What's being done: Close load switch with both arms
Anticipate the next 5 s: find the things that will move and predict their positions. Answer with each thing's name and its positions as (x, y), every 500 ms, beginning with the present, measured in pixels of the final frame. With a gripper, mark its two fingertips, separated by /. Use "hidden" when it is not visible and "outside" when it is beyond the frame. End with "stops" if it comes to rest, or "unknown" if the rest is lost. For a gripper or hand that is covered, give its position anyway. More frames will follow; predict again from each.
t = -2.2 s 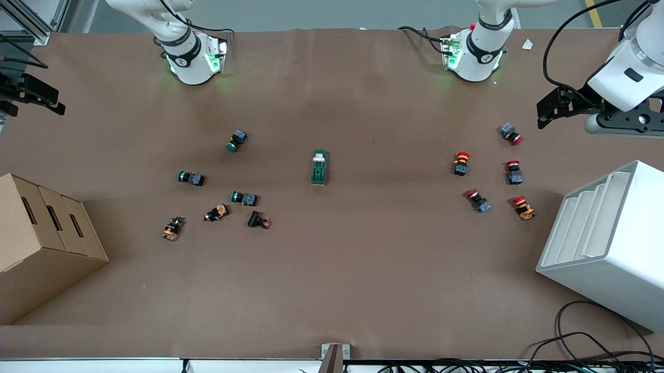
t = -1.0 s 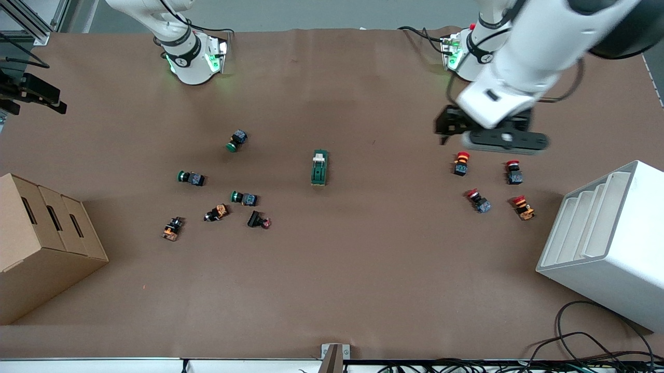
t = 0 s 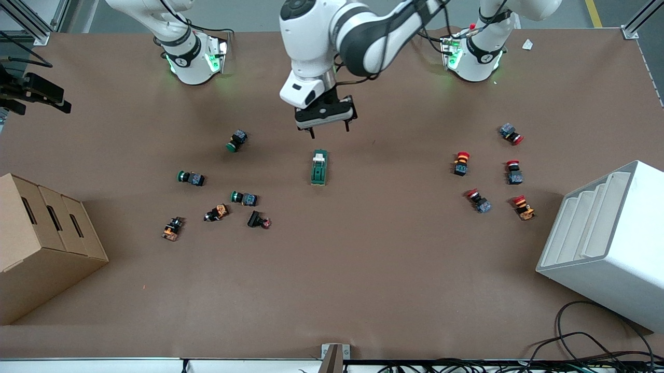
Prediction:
robot's left gripper: (315, 136)/(346, 130) (309, 139)/(337, 131) (307, 149)/(332, 143) (307, 155)/(333, 152) (307, 160)/(332, 158) (307, 161)/(332, 162) (309, 158)/(334, 158) (310, 153)/(334, 154) stops
robot's right gripper: (26, 111)/(68, 109) (26, 111)/(68, 110) (24, 112)/(67, 111) (21, 116)/(64, 114) (21, 116)/(64, 115) (57, 157)/(95, 157) (121, 171)/(153, 177) (212, 167)/(239, 180) (280, 158)/(302, 172) (312, 154)/(332, 167) (315, 152)/(335, 165)

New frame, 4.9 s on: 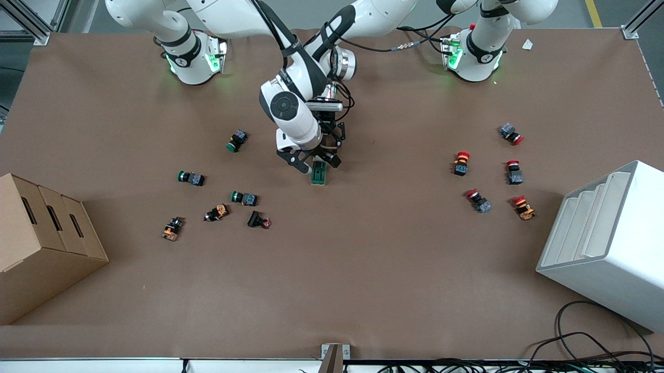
white load switch lever: (319, 159) (319, 159) (319, 160) hidden hidden hidden (317, 179) stops
robot's left gripper: (310, 152)/(335, 153) (310, 152)/(335, 153) (310, 152)/(335, 153) (310, 152)/(335, 153) (310, 152)/(335, 153) (310, 152)/(335, 153) (310, 152)/(335, 153) (309, 152)/(334, 152) (306, 154)/(331, 152) (301, 170)/(329, 165) (332, 193)/(367, 190)
robot's right gripper: (315, 152)/(335, 165) (317, 153)/(336, 166) (319, 154)/(338, 169) (316, 169)/(335, 185) (318, 175)/(336, 191) (315, 181)/(334, 197) (276, 197)/(299, 210) (177, 204)/(205, 209) (104, 193)/(136, 191) (52, 172)/(90, 171) (32, 170)/(72, 170)

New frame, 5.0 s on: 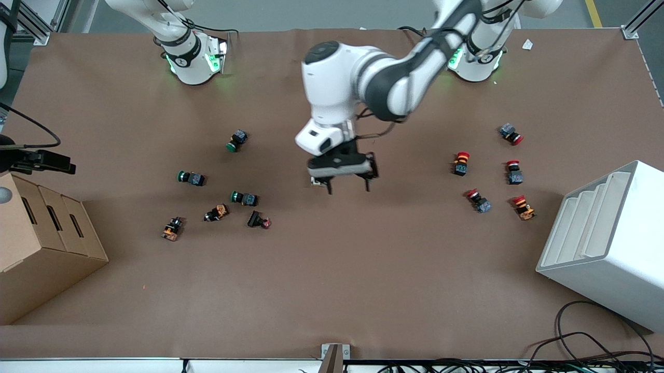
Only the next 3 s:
robot's left gripper: (332, 193)/(367, 190) (402, 218)/(442, 217) (495, 222)/(537, 222) (541, 200)/(583, 199) (566, 151)/(612, 153) (551, 120)/(594, 123) (545, 116)/(588, 119)
robot's right gripper: (32, 170)/(72, 170) (30, 163)/(71, 162) (22, 151)/(63, 154) (13, 133)/(55, 137) (8, 109)/(50, 112) (8, 105)/(50, 109) (11, 101)/(53, 104)

